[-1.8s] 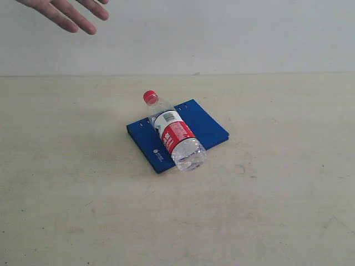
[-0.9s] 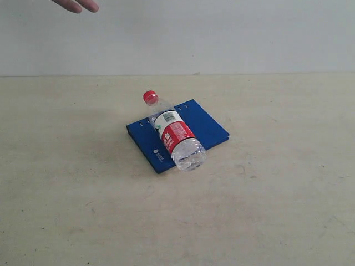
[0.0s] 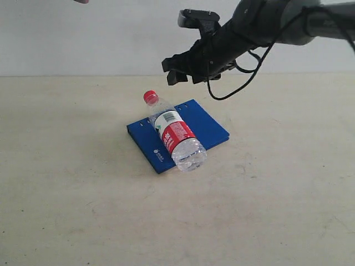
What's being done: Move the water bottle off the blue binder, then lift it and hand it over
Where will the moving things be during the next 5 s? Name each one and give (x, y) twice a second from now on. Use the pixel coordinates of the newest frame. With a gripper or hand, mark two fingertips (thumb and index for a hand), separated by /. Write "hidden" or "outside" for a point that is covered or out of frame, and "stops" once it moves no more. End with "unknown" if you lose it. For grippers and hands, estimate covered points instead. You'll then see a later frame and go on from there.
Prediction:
clear water bottle with red cap: (175, 133) (175, 133) (175, 135) (205, 127) (261, 88) (300, 75) (306, 77) (297, 84) (299, 86) (300, 85) (303, 86)
human hand: (95, 0)/(86, 1) (108, 0)/(100, 3) (107, 0)/(98, 7) (106, 0)/(98, 9) (109, 0)/(101, 9) (113, 0)/(105, 9) (120, 1)/(109, 20) (125, 4)/(113, 27) (129, 4)/(116, 29) (120, 0)/(109, 23) (103, 0)/(97, 15)
robot's right gripper: (168, 82)/(191, 81) (153, 87)/(174, 89) (145, 112)/(164, 109) (157, 94)/(174, 88) (242, 57)/(259, 49) (294, 38)/(309, 34) (292, 41)/(307, 36) (279, 53)/(292, 48) (278, 50)/(293, 44) outside (206, 102)/(221, 101)

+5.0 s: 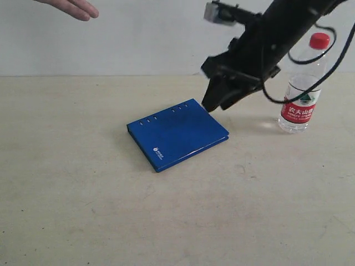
blue binder: (177, 135) (177, 135) (177, 135) (177, 135) (177, 135) (177, 135) (177, 135) (177, 135) (177, 135) (177, 135) (166, 139)
human hand: (103, 0)/(97, 15) (97, 0)/(91, 18) (93, 0)/(90, 23) (90, 0)/(85, 16) (86, 0)/(80, 12) (80, 0)/(74, 9) (70, 0)/(63, 8) (68, 0)/(62, 10) (69, 0)/(63, 13) (70, 0)/(65, 16) (68, 0)/(63, 17)
robot's left gripper: outside outside outside outside outside (50, 191)/(52, 191) (92, 189)/(107, 179) (119, 153)/(133, 142) (127, 149)/(144, 141) (121, 151)/(139, 144) (121, 142)/(139, 136)
robot's right gripper: (206, 102)/(221, 101) (184, 120)/(199, 116) (200, 127)/(213, 121) (194, 130)/(220, 121) (210, 128)/(210, 128) (206, 145)/(206, 145) (174, 117)/(203, 103) (193, 129)/(210, 126) (186, 134)/(212, 127) (207, 118)/(233, 116) (183, 138)/(202, 138)

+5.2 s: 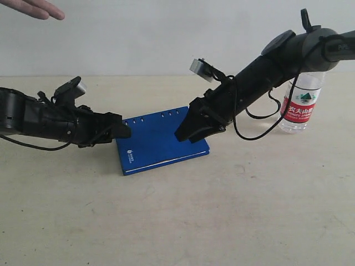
blue binder: (160, 141) (170, 149) (180, 157) (184, 160) (180, 158) (177, 155) (173, 152) (183, 162) (224, 182) (224, 182) (221, 182)
human hand: (68, 0)/(63, 17) (64, 0)/(59, 20) (60, 0)/(56, 24) (59, 2)/(54, 27) (72, 3)/(62, 25) (120, 1)/(108, 20) (144, 6)/(132, 22) outside outside outside outside
robot's left gripper: (116, 138)/(134, 133) (113, 92)/(130, 90) (144, 128)/(155, 127) (153, 140)/(160, 137) (149, 142)/(157, 139) (146, 134)/(155, 133) (139, 124)/(150, 126) (144, 146)/(153, 144) (182, 192)/(192, 191) (187, 178)/(199, 173) (184, 176)/(201, 169)
robot's right gripper: (176, 138)/(188, 140) (178, 126)/(191, 128) (176, 134)/(187, 135) (191, 124)/(204, 124) (191, 124)/(205, 126) (191, 124)/(205, 126) (191, 124)/(205, 126) (191, 124)/(205, 126) (209, 118)/(225, 118) (247, 152)/(260, 163) (251, 172)/(266, 179)

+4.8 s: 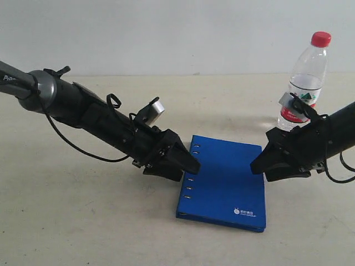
blue binder: (224, 182) (216, 182) (210, 177) (209, 173) (213, 164) (218, 152) (207, 147) (186, 138) (176, 139) (175, 136) (160, 124)
human hand: outside (215, 8)/(273, 18) outside outside (153, 5)/(216, 15) (150, 0)/(207, 6) (142, 0)/(192, 0) (119, 0)/(170, 0) (112, 0)/(164, 0) outside outside
robot's left gripper: (186, 179)/(202, 171) (184, 176)/(201, 169) (180, 170)/(197, 164) (156, 156)/(170, 148) (171, 152)/(179, 139) (194, 147)/(202, 138) (204, 132)/(208, 129) (163, 124)/(165, 121) (157, 128)/(160, 128) (157, 129)/(159, 129) (147, 99)/(149, 102)
robot's right gripper: (250, 170)/(264, 177) (240, 174)/(252, 185) (231, 160)/(236, 167) (232, 163)/(232, 163) (235, 145)/(235, 145) (229, 137)/(229, 137) (230, 155)/(235, 157) (233, 163)/(248, 163) (222, 141)/(240, 141) (204, 148)/(223, 140) (212, 136)/(232, 127)

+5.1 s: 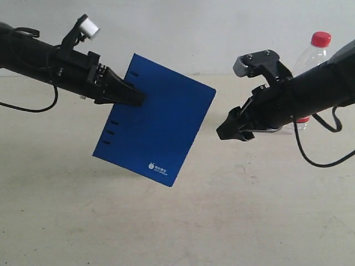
blue binder: (154, 120) (118, 122) (74, 163) (61, 96) (146, 31) (155, 42) (156, 32) (158, 27) (161, 27) (162, 32) (158, 36)
human hand: outside (129, 21)/(150, 11) (93, 125)/(127, 95) (87, 57)/(112, 25) (136, 8)/(158, 0) (135, 17)/(155, 0) (133, 6)/(154, 0) outside outside outside (133, 6)/(152, 0)
robot's left gripper: (145, 97)/(146, 100) (110, 97)/(114, 104) (56, 128)/(65, 136) (35, 60)/(46, 67) (6, 57)/(38, 69) outside outside outside stops
robot's right gripper: (217, 135)/(238, 126) (248, 149)/(268, 136) (284, 137)/(284, 137) (284, 136)/(284, 136) (302, 126)/(302, 126) outside outside outside outside outside outside

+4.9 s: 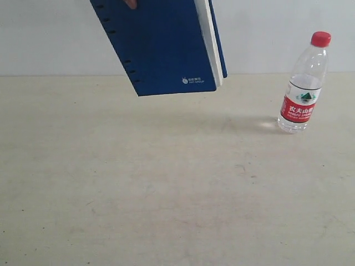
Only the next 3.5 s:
blue binder: (159, 35) (155, 37) (151, 40) (144, 45) (143, 42) (142, 40) (139, 38) (140, 38)
human hand: (133, 6)/(153, 0) (131, 7)/(151, 0) (129, 9)/(148, 0) (123, 16)/(143, 0) (121, 13)/(141, 0) (121, 12)/(140, 0) stops

